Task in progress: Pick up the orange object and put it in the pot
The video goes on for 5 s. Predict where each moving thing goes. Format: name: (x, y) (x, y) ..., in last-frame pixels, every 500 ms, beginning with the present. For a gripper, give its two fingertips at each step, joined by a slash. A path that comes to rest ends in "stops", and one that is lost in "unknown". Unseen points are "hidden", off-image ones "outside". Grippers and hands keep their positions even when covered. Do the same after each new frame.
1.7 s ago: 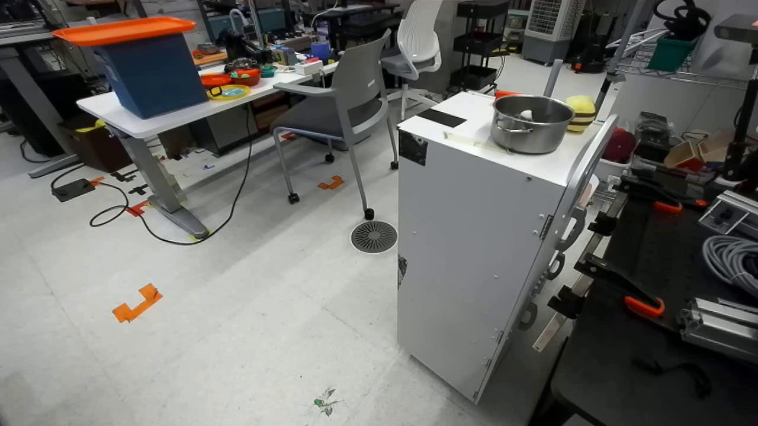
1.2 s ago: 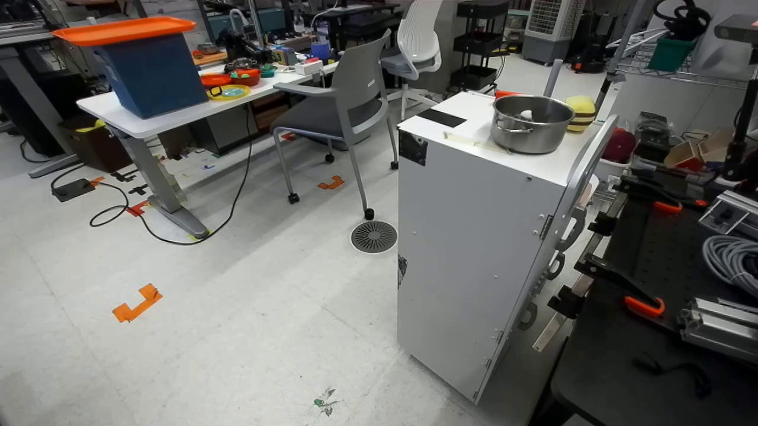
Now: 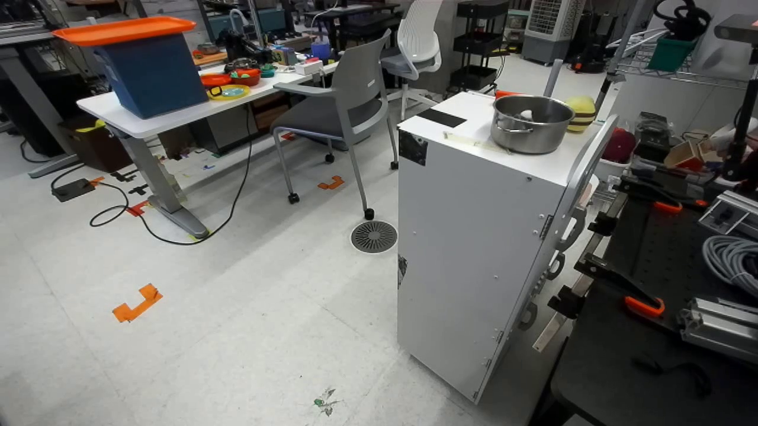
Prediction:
gripper: outside outside outside outside outside outside (584, 6)/(554, 8) (566, 28)/(539, 32) (563, 28)/(539, 33) (559, 41)/(537, 47) (549, 52)/(528, 60)

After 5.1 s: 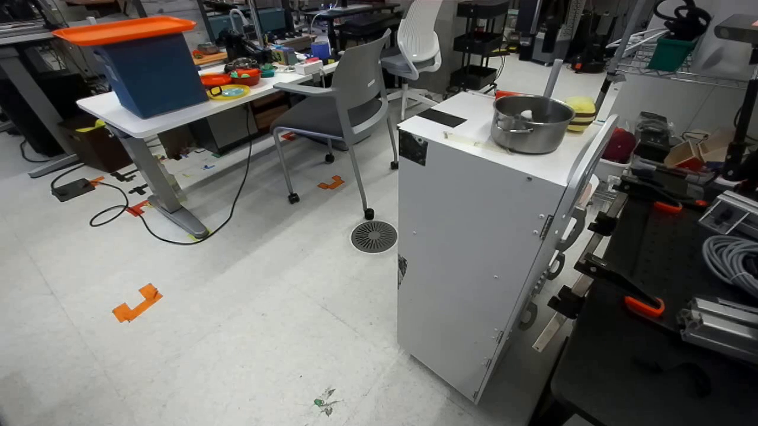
gripper: (547, 53)/(527, 61) (544, 57)/(525, 67) (542, 60)/(524, 71) (546, 60)/(526, 71) (543, 74)/(522, 85) (533, 83)/(513, 95) (530, 86)/(512, 97) (524, 95)/(518, 99) (523, 95)/(518, 98) (529, 88)/(513, 98) (531, 87)/(511, 100)

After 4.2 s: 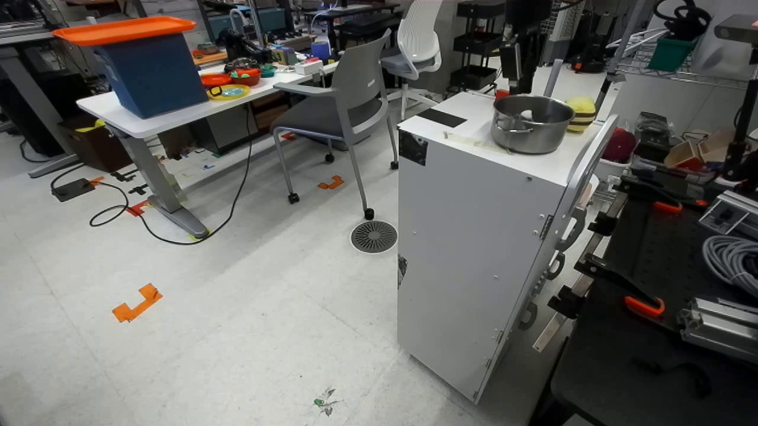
orange block: (516, 103) (516, 103) (516, 103) (516, 103) (516, 99) (515, 95) (524, 76) (530, 71) (530, 84) (535, 83) (536, 94)
gripper: (525, 93)/(516, 99) (531, 85)/(511, 97) (530, 91)/(510, 103) (525, 97)/(509, 106) (517, 101)/(513, 104) (514, 95)/(510, 97) (522, 73)/(518, 76) (529, 69)/(525, 72) (527, 83)/(524, 86) (532, 82)/(530, 85) (536, 86)/(534, 90)

